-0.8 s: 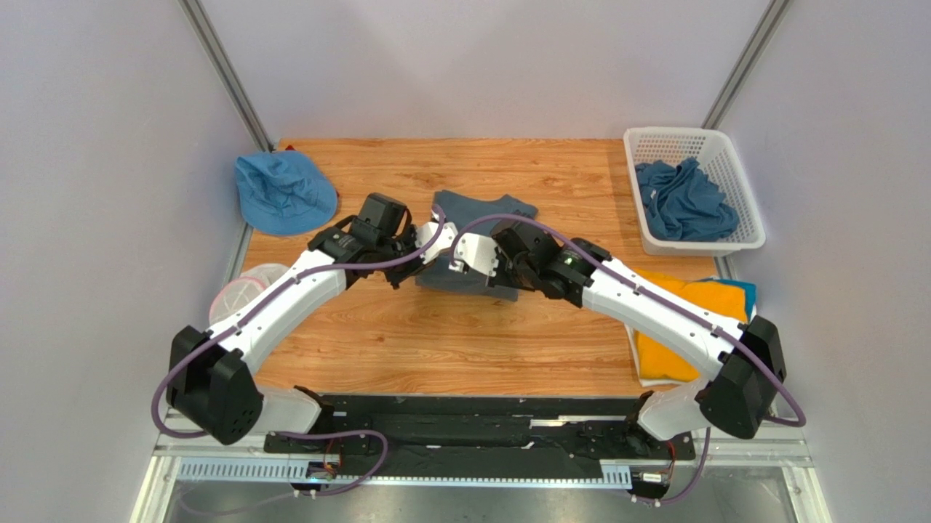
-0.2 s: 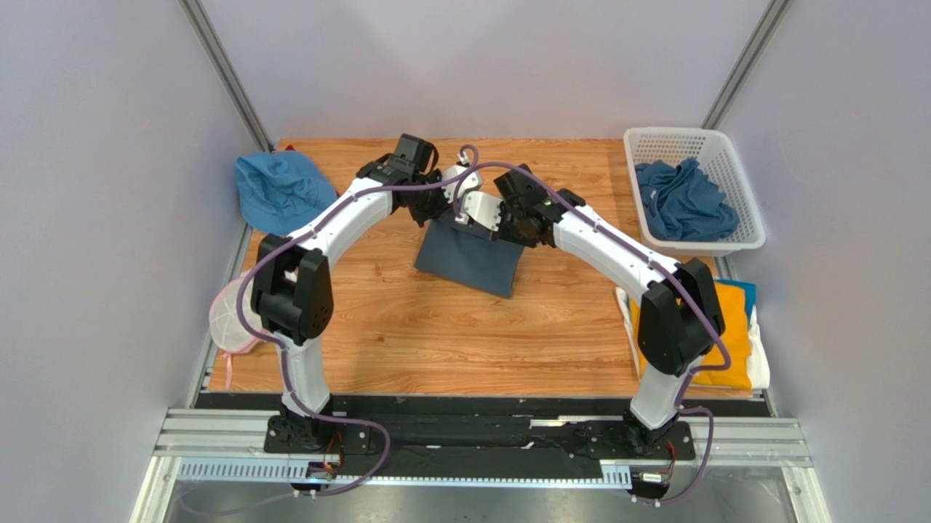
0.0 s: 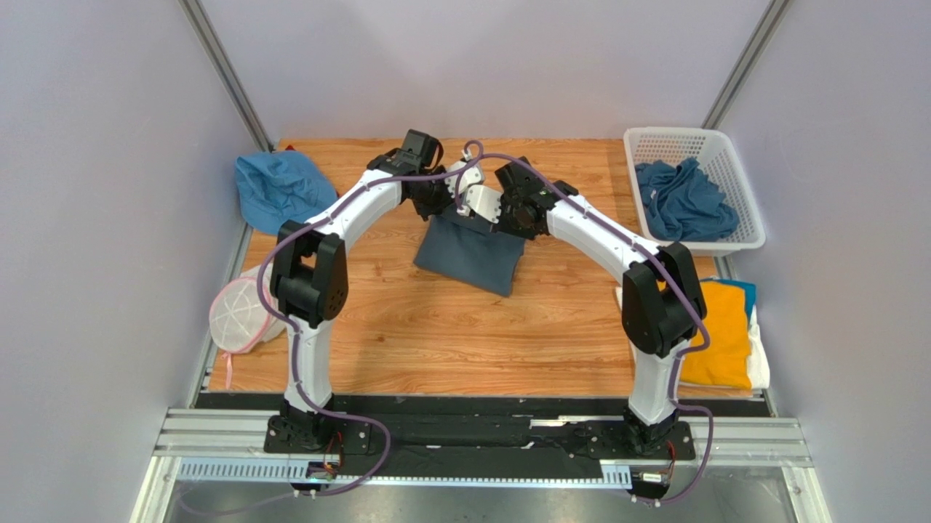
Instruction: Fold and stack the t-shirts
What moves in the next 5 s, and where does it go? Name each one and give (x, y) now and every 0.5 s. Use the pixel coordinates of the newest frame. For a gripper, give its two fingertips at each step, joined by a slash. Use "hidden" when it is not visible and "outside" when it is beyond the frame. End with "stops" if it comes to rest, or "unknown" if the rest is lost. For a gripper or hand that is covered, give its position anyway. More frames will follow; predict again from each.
folded dark blue t-shirt: (471, 250) (471, 240) (474, 227) (475, 222) (476, 221) (476, 221) (475, 222) (473, 222) (472, 225) (470, 229) (499, 242)
robot's left gripper: (440, 212)/(440, 212) (448, 202)/(448, 202) (449, 171)/(456, 183) (448, 150)/(458, 167) (435, 179)/(449, 199) (425, 186)/(444, 215) (428, 179)/(445, 208) (430, 182)/(446, 211) (430, 193)/(445, 221) (431, 197)/(446, 225) (424, 188)/(439, 217)
robot's right gripper: (524, 227)/(524, 227) (527, 220)/(527, 220) (537, 211)/(540, 200) (543, 209)/(549, 193) (548, 222)/(564, 199) (532, 241)/(558, 228) (502, 245)/(527, 243) (501, 231)/(524, 232) (492, 228)/(513, 229) (496, 235)/(496, 235) (525, 245)/(525, 245)

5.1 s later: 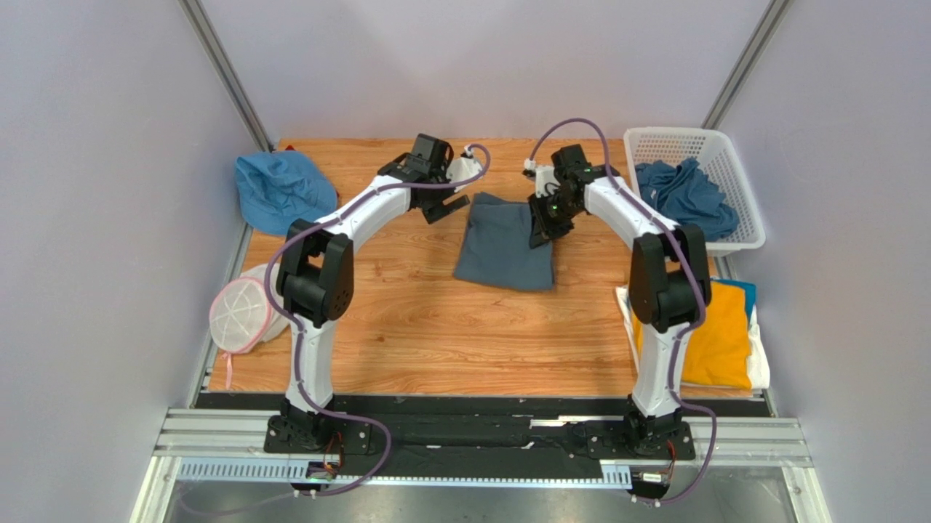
folded dark blue t-shirt: (505, 244) (599, 264) (652, 288) (676, 313) (689, 318) (697, 318) stops
robot's left gripper: (421, 182)/(437, 212) (408, 172)/(425, 203) (406, 180)/(422, 211) (405, 180)/(421, 212) (407, 181)/(422, 212) (408, 182)/(423, 214) (408, 183)/(422, 215) (403, 190)/(418, 222) (394, 197)/(410, 229) (370, 190)/(397, 221) (344, 189)/(384, 209)
robot's right gripper: (535, 245)/(535, 245) (614, 256)/(614, 256) (677, 281)/(678, 281) (725, 319)/(725, 319) (738, 332)/(739, 332) (751, 320)/(751, 320) (739, 323)/(779, 314) (741, 311)/(786, 302) (714, 328)/(752, 321) (719, 282)/(771, 273) (596, 218)/(637, 201)

